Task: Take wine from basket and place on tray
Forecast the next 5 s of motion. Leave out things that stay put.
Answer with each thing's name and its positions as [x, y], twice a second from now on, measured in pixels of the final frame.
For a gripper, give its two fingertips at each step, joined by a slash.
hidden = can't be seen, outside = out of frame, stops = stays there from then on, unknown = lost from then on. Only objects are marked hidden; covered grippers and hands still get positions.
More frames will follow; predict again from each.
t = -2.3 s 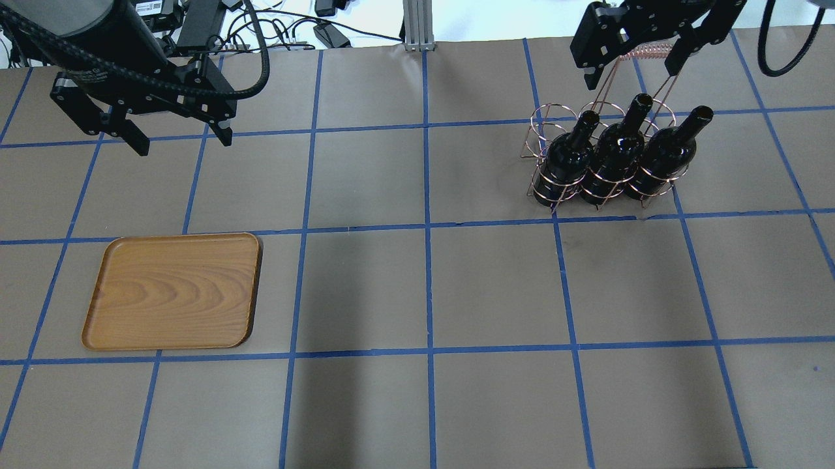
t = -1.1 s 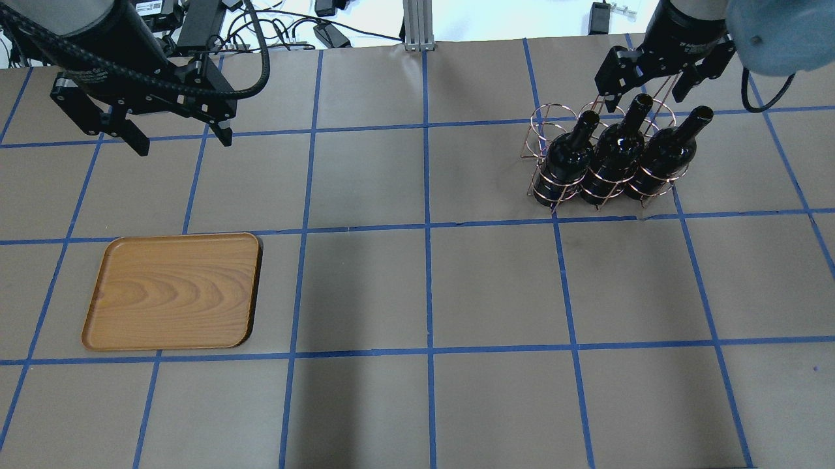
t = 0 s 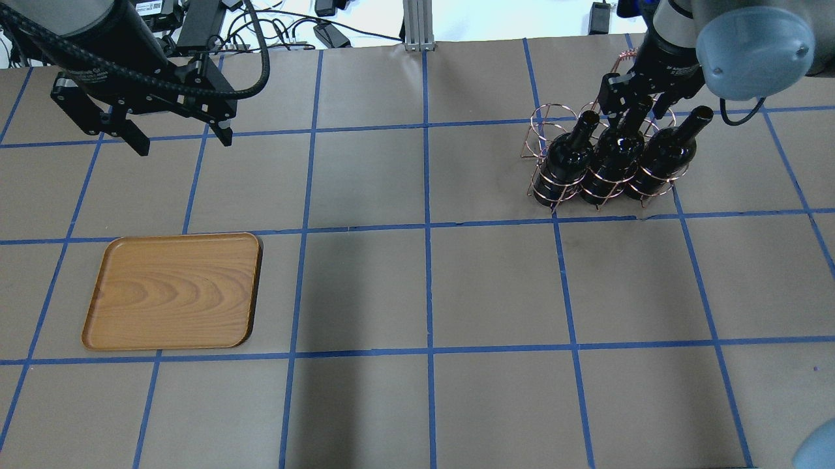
dark wine bottle: [617, 152] [617, 152] [620, 149] [630, 136] [637, 137] [504, 193] [422, 225] [395, 236] [395, 237] stops
robot's right gripper: [613, 121]/[656, 113] [621, 117]/[651, 111] [627, 116]/[647, 112] [642, 82]/[663, 79] [666, 64]/[695, 61] [498, 138]/[527, 138] [386, 174]/[410, 175] [381, 190]/[403, 191] [382, 195]/[403, 196] [381, 198]/[407, 198] [381, 162]/[442, 161]

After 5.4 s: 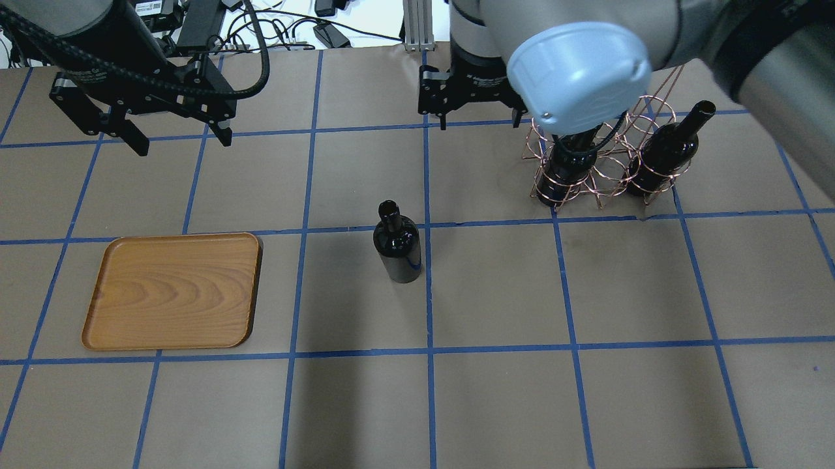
dark wine bottle: [398, 245] [398, 245] [398, 245] [398, 245] [398, 245] [398, 245] [398, 245] [398, 245] [392, 243] [378, 238] [363, 233]
robot's left gripper: [149, 150]/[226, 142] [149, 150]/[226, 142] [149, 150]/[226, 142] [151, 153]/[227, 145] [155, 153]/[230, 145] [209, 148]/[279, 131] [308, 173]/[373, 158] [348, 198]/[408, 189] [369, 208]/[415, 203] [381, 218]/[402, 216] [350, 205]/[372, 203]
robot's right gripper: [446, 123]/[512, 121] [551, 118]/[628, 107] [577, 120]/[652, 107] [589, 118]/[664, 109] [593, 120]/[668, 109] [591, 126]/[665, 115] [592, 128]/[665, 117] [592, 129]/[665, 118] [591, 131]/[664, 120] [587, 137]/[659, 126] [587, 138]/[659, 127]

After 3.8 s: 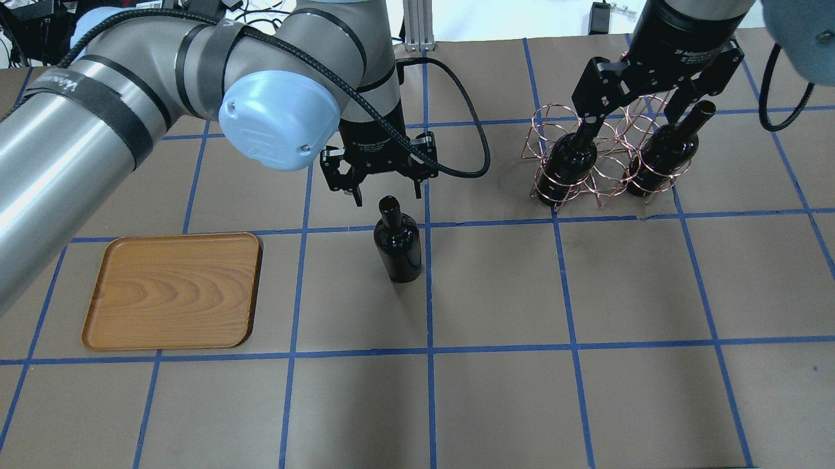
dark wine bottle: [398, 245] [384, 240] [369, 235] [308, 233] [164, 249] [130, 271] [132, 274] stops
robot's left gripper: [359, 202]/[415, 195] [376, 217]/[411, 214] [371, 210]/[393, 207] [270, 200]/[293, 199] [104, 218]/[128, 217] [65, 247]/[87, 246] [66, 248]/[92, 247] [29, 221]/[90, 218] [67, 174]/[140, 162] [119, 175]/[193, 162] [121, 175]/[198, 162]

